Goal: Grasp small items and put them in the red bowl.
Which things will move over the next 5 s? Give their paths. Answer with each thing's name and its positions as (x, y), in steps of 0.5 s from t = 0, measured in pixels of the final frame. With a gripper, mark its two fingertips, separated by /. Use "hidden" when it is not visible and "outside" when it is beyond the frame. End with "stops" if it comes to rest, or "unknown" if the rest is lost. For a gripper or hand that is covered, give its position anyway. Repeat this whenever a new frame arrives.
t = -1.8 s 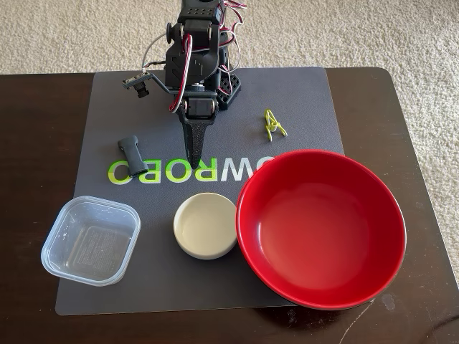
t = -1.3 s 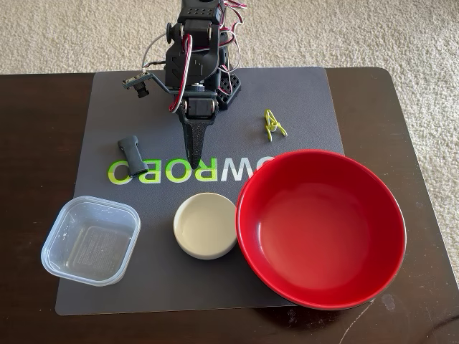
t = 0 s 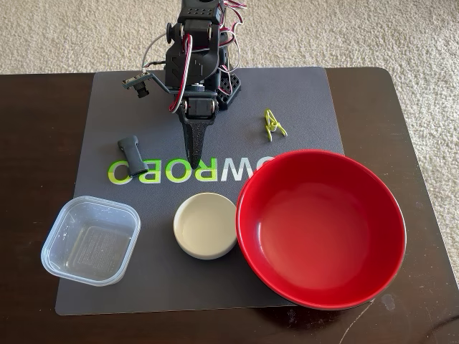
black robot gripper: (193, 165)/(194, 168) (193, 165)/(194, 168) (193, 165)/(194, 168) (206, 162)/(209, 164) (217, 154)/(232, 154) (215, 129)/(273, 130) (228, 125)/(273, 120) (236, 121)/(273, 113) (241, 121)/(273, 111) (247, 123)/(273, 111) (254, 134)/(288, 123)

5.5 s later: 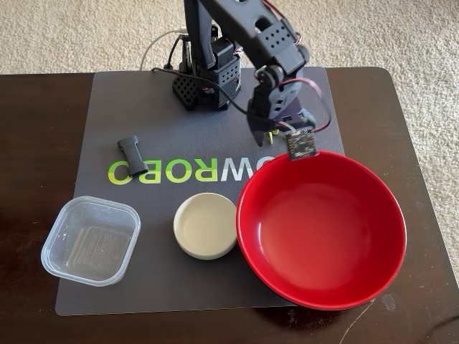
yellow wire clip: (275, 128) (275, 128) (275, 128) (269, 144) (285, 134) (302, 124) (316, 120) (291, 203) (307, 223) (313, 223) (313, 223)
black robot gripper: (260, 146)/(303, 134) (254, 145)/(295, 133) (245, 132)/(279, 122) (263, 138)/(273, 133) (278, 126)/(287, 121) (292, 113)/(302, 109) (306, 107)/(316, 104) (285, 178)/(304, 177) (258, 171)/(305, 173) (185, 177)/(214, 202) (174, 199)/(196, 216)

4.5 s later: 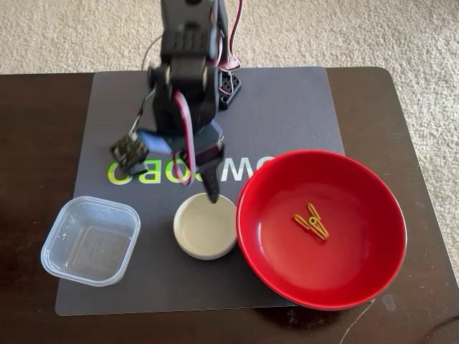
yellow wire clip: (313, 223) (313, 223) (313, 223) (313, 223) (313, 224) (317, 234) (320, 244) stops
small white bowl: (206, 226) (206, 226) (194, 221) (227, 186) (311, 202) (312, 210) (312, 218) stops
clear plastic container: (92, 241) (92, 241) (92, 241) (92, 241) (92, 241) (92, 241) (92, 241) (92, 241) (96, 235) (149, 232) (322, 217)
black robot gripper: (185, 177)/(214, 202) (174, 199)/(196, 216) (178, 193)/(185, 202) (203, 168)/(207, 172) (282, 201)/(293, 199) (223, 190)/(239, 210) (164, 179)/(186, 222) (115, 193)/(138, 220) (88, 202)/(100, 213) (133, 195)/(134, 203) (277, 201)/(284, 200)

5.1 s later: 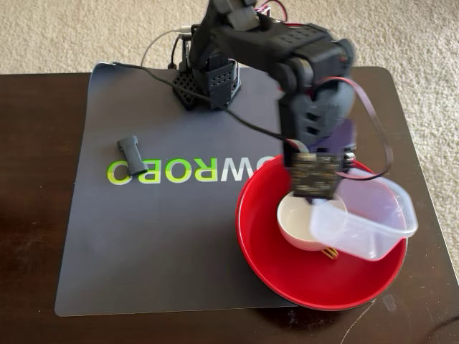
clear plastic container: (361, 214) (362, 220) (363, 227) stops
dark grey rubber clip: (133, 156) (133, 156) (133, 156) (133, 156) (133, 156) (133, 156) (133, 156) (131, 158) (133, 160) (198, 183) (260, 202)
black robot gripper: (310, 203)/(318, 200) (258, 174)/(284, 174) (207, 146)/(250, 147) (151, 125)/(185, 136) (118, 120)/(133, 140) (127, 135)/(128, 152) (136, 149)/(123, 164) (136, 151)/(125, 161) (136, 156)/(128, 165) (199, 183)/(202, 185) (256, 200)/(274, 200)

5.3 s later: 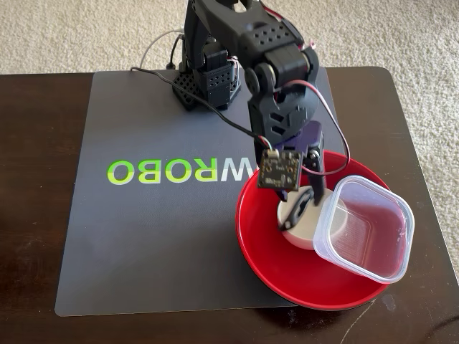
dark grey rubber clip: (296, 210) (274, 201) stops
black robot gripper: (285, 201)/(317, 205) (219, 189)/(243, 207) (157, 180)/(155, 204) (188, 174)/(191, 185) (199, 166)/(205, 173) (199, 163)/(207, 171) (184, 168)/(185, 173) (197, 165)/(197, 168) (184, 165)/(184, 169) stops

